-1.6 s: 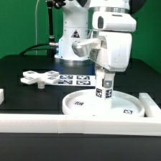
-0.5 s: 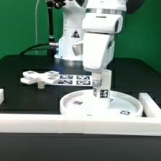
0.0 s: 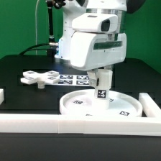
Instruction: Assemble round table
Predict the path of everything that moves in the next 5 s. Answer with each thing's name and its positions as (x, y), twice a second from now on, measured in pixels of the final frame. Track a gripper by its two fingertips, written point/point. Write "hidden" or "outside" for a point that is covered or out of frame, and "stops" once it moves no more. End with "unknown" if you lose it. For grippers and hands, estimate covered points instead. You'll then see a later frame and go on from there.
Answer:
gripper: (95, 85)/(104, 82) (91, 85)/(106, 83) (93, 84)/(110, 84) (89, 84)/(115, 83) (65, 74)/(90, 73) (63, 76)/(88, 75) (39, 74)/(64, 73) (37, 73)/(61, 72) (30, 69)/(54, 68) (27, 69)/(50, 69) (28, 70)/(50, 69)

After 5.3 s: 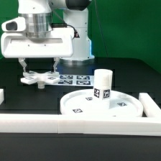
white cross-shaped table base: (41, 78) (41, 78) (41, 78) (40, 78) (40, 78) (48, 76) (65, 73) (93, 69) (92, 62) (104, 48) (110, 49)
gripper: (28, 72)/(50, 72) (28, 74)/(50, 74) (29, 76)/(50, 75) (29, 79)/(50, 78) (32, 79)/(47, 79) (32, 79)/(47, 79) (59, 75)/(75, 75) (83, 72)/(100, 71) (85, 60)/(102, 59) (92, 51)/(110, 50) (101, 50)/(120, 49)

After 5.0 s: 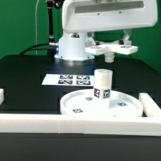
white cross-shaped table base: (110, 49) (110, 53) (107, 58) (106, 59) (104, 62) (103, 65) (104, 65) (104, 65) (103, 65) (104, 64) (105, 65)
gripper: (101, 50)/(120, 49) (100, 55)/(119, 53) (97, 60)/(116, 58) (95, 61)/(115, 59) (94, 63)/(113, 62) (93, 66)/(112, 65) (94, 66)/(113, 65) (94, 66)/(113, 65) (94, 66)/(113, 66) (96, 65)/(111, 67) (102, 64)/(110, 68)

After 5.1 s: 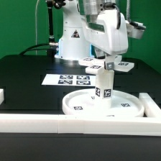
gripper: (102, 64)/(109, 69) (104, 63)/(109, 69) (105, 57)/(114, 63) (102, 58)/(123, 61) (105, 55)/(132, 55) (102, 57)/(130, 53) (103, 59)/(126, 52) (111, 56)/(122, 49) (112, 59)/(114, 52) (114, 62)/(107, 55) (110, 64)/(105, 56)

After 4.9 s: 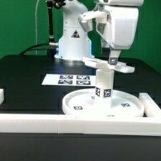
gripper: (112, 63)/(105, 56) (107, 69)/(103, 60) (106, 69)/(103, 60) (103, 69)/(105, 60) (104, 69)/(107, 60) (102, 66)/(108, 59) (101, 66)/(111, 59) (99, 67)/(109, 61) (101, 67)/(111, 61) stops

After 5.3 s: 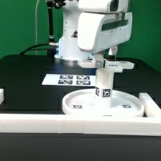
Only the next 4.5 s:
gripper: (101, 67)/(111, 62) (101, 67)/(110, 63) (94, 66)/(112, 64) (94, 66)/(113, 65) (95, 65)/(113, 66) (100, 65)/(112, 67) (102, 65)/(109, 67) (107, 65)/(103, 67) (109, 65)/(100, 68) (111, 56)/(103, 60)

